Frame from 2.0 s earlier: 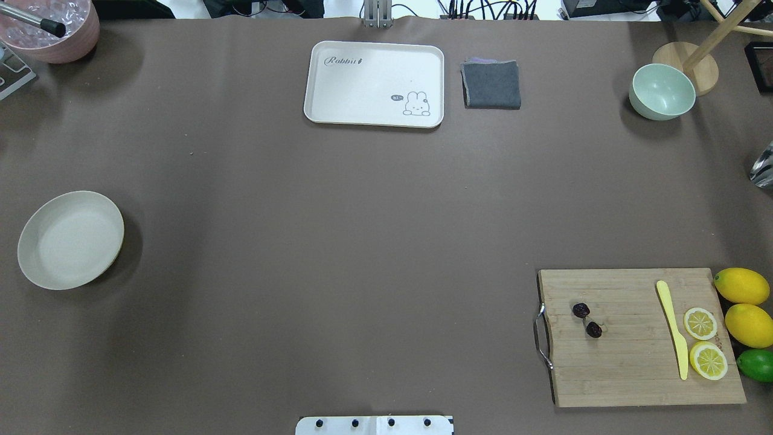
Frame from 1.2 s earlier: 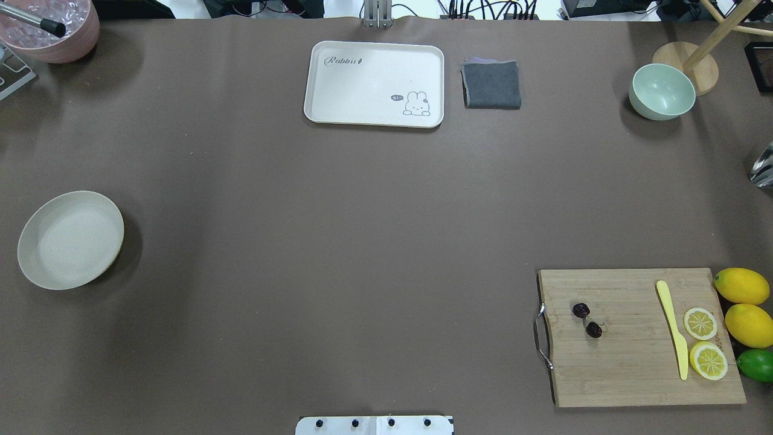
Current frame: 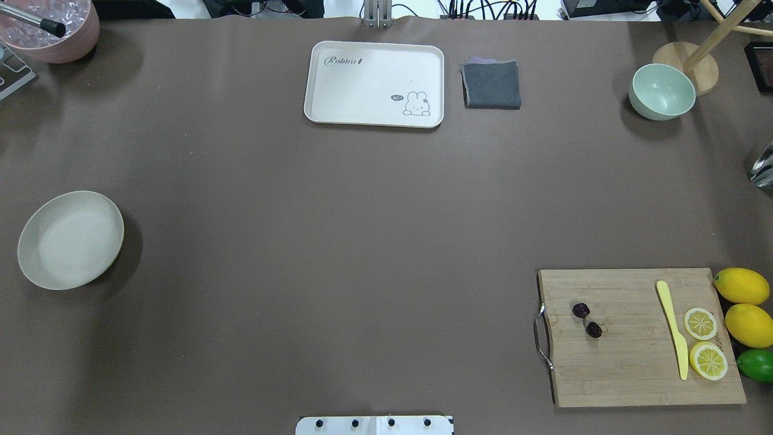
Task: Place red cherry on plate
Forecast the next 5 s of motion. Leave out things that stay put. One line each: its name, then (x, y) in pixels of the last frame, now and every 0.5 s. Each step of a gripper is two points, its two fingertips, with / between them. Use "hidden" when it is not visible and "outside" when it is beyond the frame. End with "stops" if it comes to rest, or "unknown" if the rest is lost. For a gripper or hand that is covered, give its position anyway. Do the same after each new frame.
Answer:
round cream plate: (71, 240) (71, 240) (71, 240) (71, 240) (68, 244) (65, 248) (77, 238) (117, 198) (191, 146) (281, 161) (334, 195)
robot's left gripper: outside outside (3, 199)/(34, 204) (11, 211)/(40, 217) (20, 221)/(38, 225) (23, 235)/(24, 235) (32, 234)/(33, 235) (63, 191)/(64, 191) (132, 136)/(133, 136) (223, 154)/(224, 154) (283, 198)/(284, 198)

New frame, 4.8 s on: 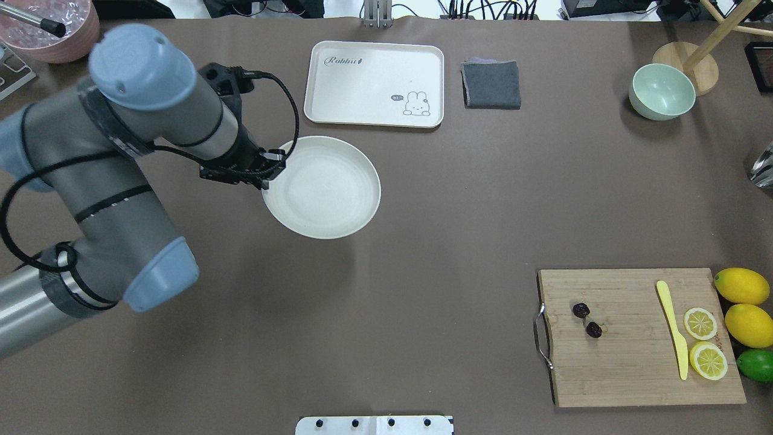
round cream plate: (321, 187) (349, 205) (365, 214) stops
robot's left gripper: (259, 180)/(261, 180) (300, 208)/(302, 207) (314, 212)/(316, 212) (315, 215)/(325, 214) (266, 204)/(310, 198) (136, 169)/(180, 165) outside/(0, 167) outside outside outside outside

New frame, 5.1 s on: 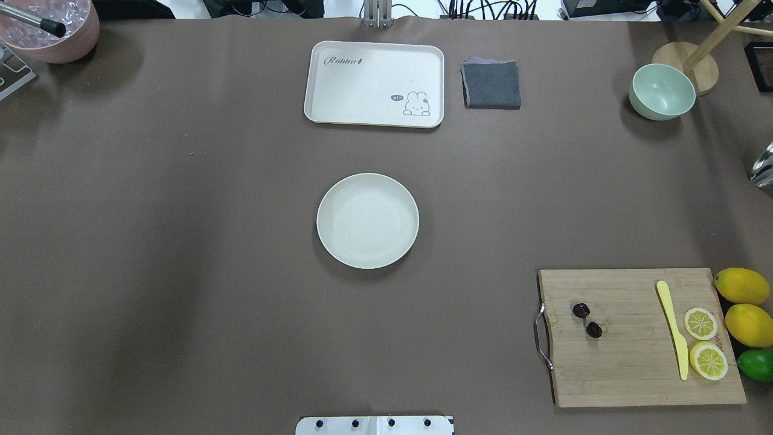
dark red cherry pair: (587, 320) (587, 320) (587, 320) (587, 320) (587, 320) (587, 320) (587, 320) (587, 323) (582, 310) (564, 245) (546, 180)
robot's right gripper: outside outside (671, 182)/(728, 176) (595, 257)/(650, 242) (583, 301)/(633, 283) (577, 308)/(622, 294) (572, 318)/(604, 308) (584, 318)/(588, 317) (592, 307)/(593, 307) (628, 254)/(630, 254) (560, 160)/(562, 160)

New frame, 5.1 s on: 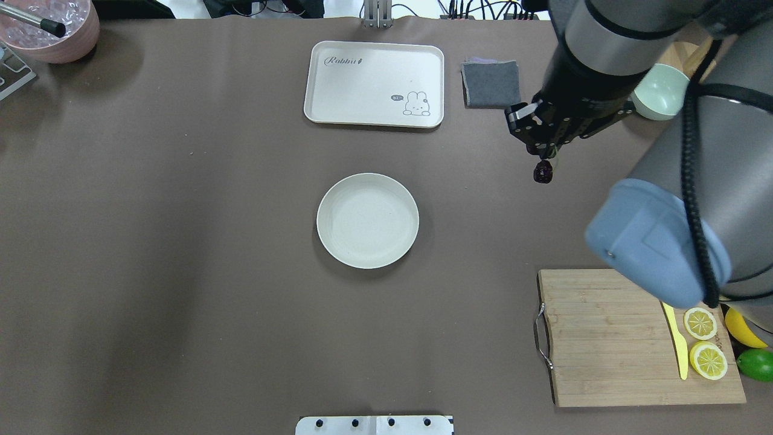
dark red cherry pair: (543, 172) hidden hidden hidden hidden hidden hidden (367, 219) stops
robot's right gripper: (548, 155)/(550, 155) (448, 183)/(450, 183) (380, 224)/(381, 224) (362, 215)/(363, 215) (359, 208)/(361, 208) (365, 209)/(366, 208) (348, 199)/(370, 196) (383, 174)/(436, 166) (546, 110)/(601, 96) (707, 87)/(758, 68) outside

